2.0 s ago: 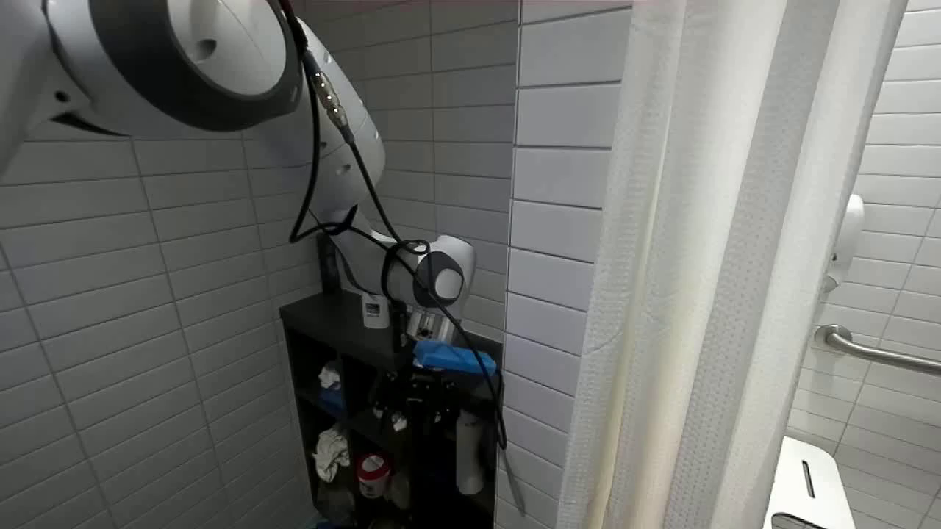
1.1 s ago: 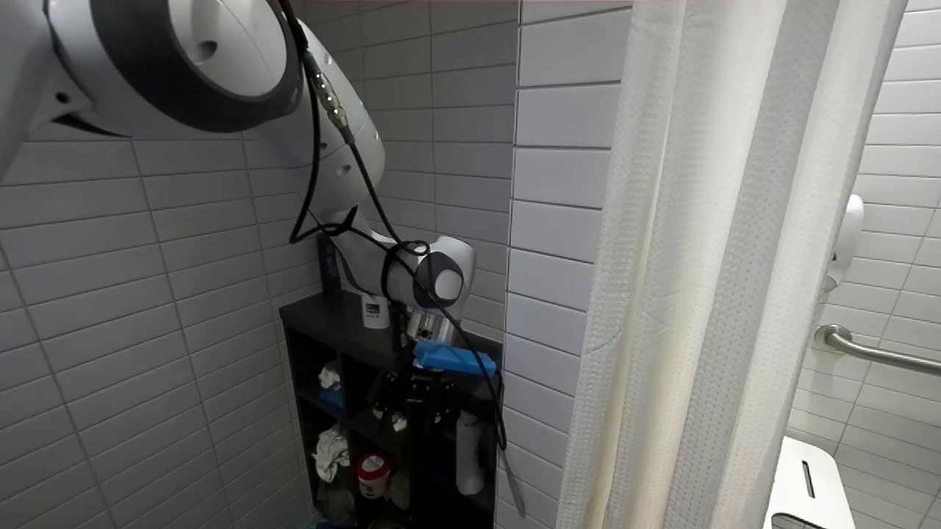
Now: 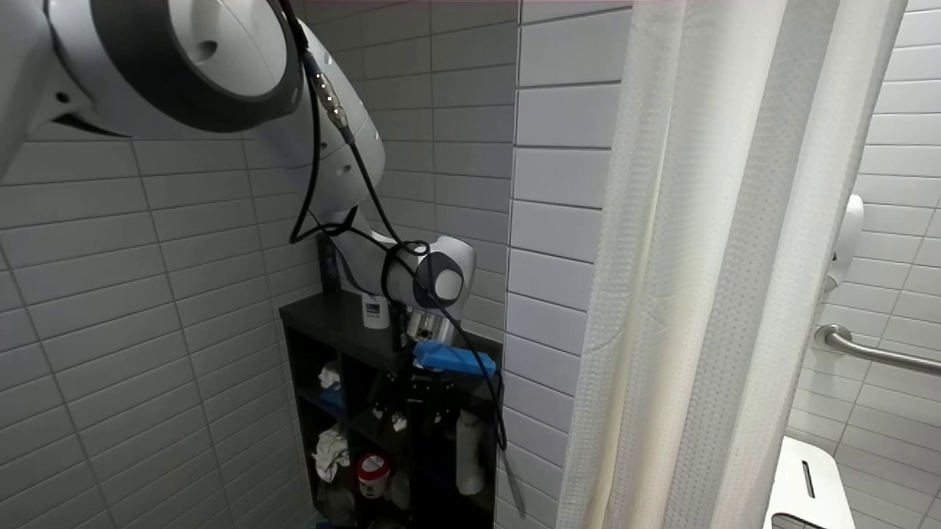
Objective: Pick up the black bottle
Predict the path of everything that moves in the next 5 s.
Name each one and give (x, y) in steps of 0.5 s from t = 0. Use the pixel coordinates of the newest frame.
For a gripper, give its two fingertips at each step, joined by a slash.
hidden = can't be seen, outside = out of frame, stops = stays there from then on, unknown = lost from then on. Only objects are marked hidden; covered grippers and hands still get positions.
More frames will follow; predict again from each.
gripper: (424, 436)/(380, 434) (424, 436)/(380, 434) (424, 436)/(380, 434) (424, 436)/(380, 434) (424, 436)/(380, 434) (428, 432)/(384, 432) (436, 406)/(397, 422) (436, 386)/(398, 412) (437, 383)/(399, 412) (436, 369)/(401, 399) (435, 312)/(414, 345)

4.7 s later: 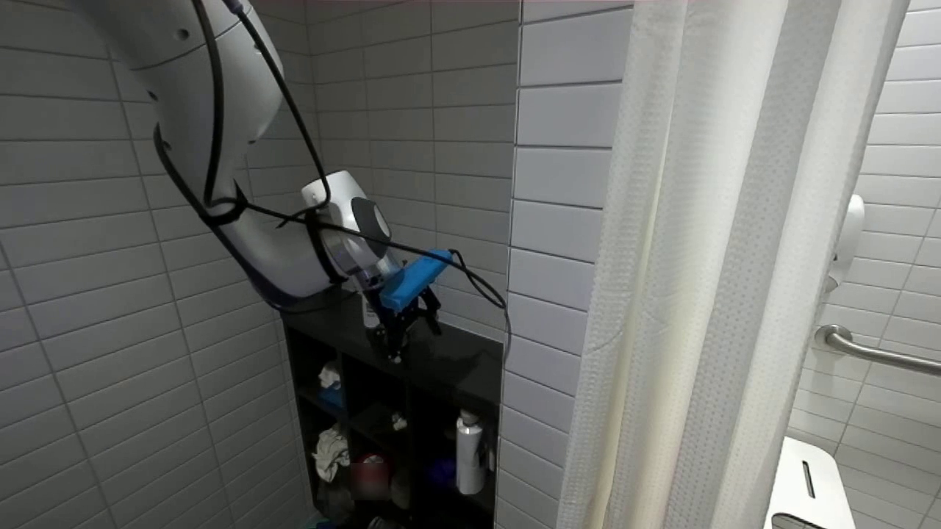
gripper: (438, 337)/(410, 369) (431, 302)/(412, 336) (406, 280)/(395, 316) (397, 289)/(387, 326) (397, 279)/(392, 316) (385, 277)/(382, 315) (385, 279)/(382, 316) (406, 307)/(397, 344) (410, 306)/(400, 341) (411, 280)/(401, 315) (410, 280)/(400, 315)

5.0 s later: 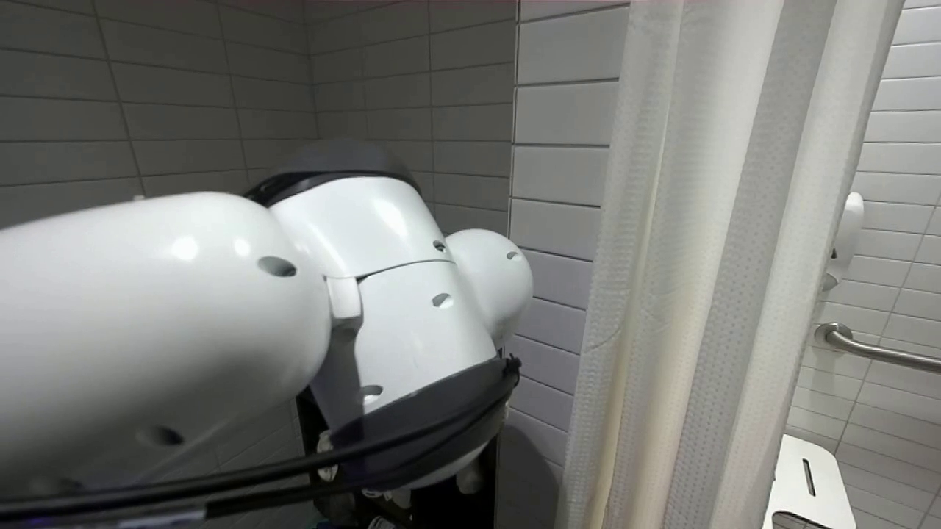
gripper: (410, 280)/(400, 315) (399, 281)/(385, 316) (378, 288)/(361, 322) (378, 288)/(361, 322) (377, 289)/(360, 323) (371, 299)/(352, 332) (380, 306)/(362, 337) (383, 317)/(376, 329) (380, 324)/(380, 324) (392, 321)/(388, 334) (393, 323)/(394, 355)

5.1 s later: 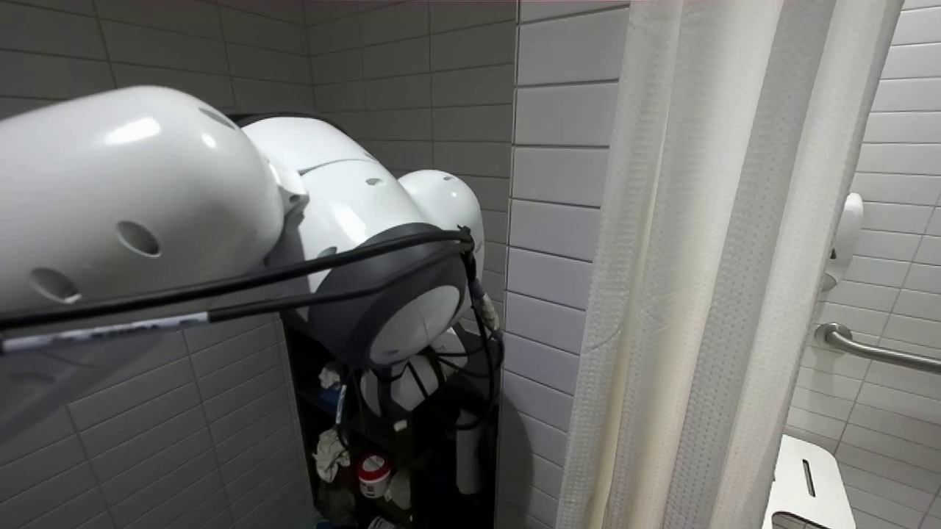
gripper: (393, 323)/(396, 359) (411, 350)/(423, 384) (420, 354)/(436, 386) (420, 358)/(439, 388) (415, 362)/(440, 388) (405, 320)/(434, 341) (405, 333)/(433, 354) (414, 334)/(443, 355) (386, 316)/(419, 329) stops

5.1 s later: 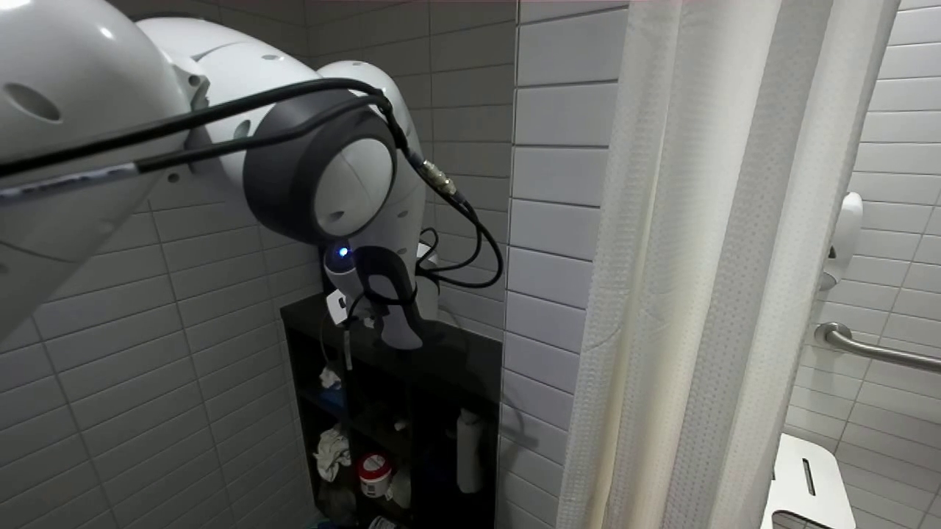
black bottle: (400, 326) (400, 326) (400, 326) (400, 326) (403, 326) (407, 312) (411, 275) (409, 253) hidden hidden hidden
gripper: (379, 317)/(413, 327) (386, 317)/(419, 327) (394, 305)/(428, 309) (396, 305)/(415, 305) (399, 307)/(411, 308) (401, 294)/(412, 294) (396, 258)/(408, 256) (382, 243)/(393, 239) (384, 232)/(395, 228) (390, 223)/(401, 218) (391, 240)/(402, 236)

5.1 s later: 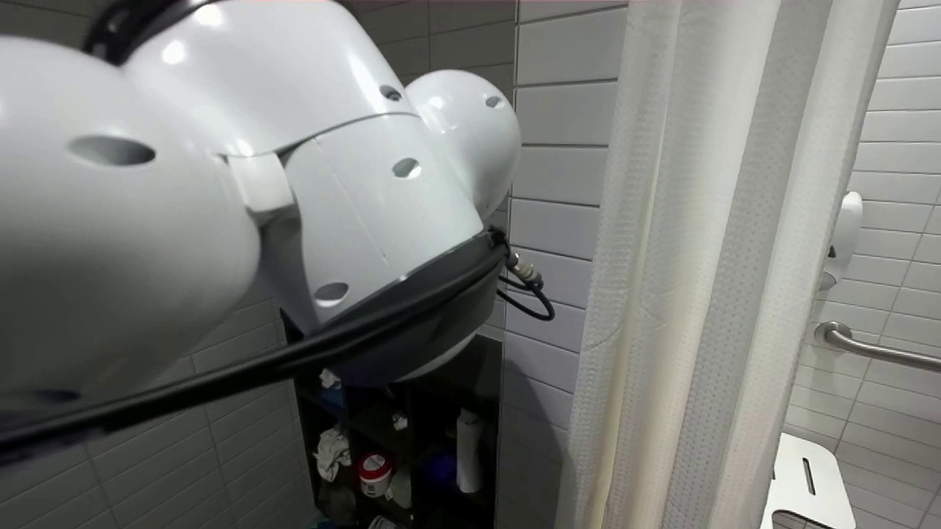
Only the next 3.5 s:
gripper: (393, 250)/(405, 246) (396, 268)/(408, 265) (388, 272)/(400, 268) (390, 273)/(402, 269) (390, 273)/(401, 270) (392, 277)/(418, 270) (390, 278)/(426, 269) (391, 279)/(426, 270)

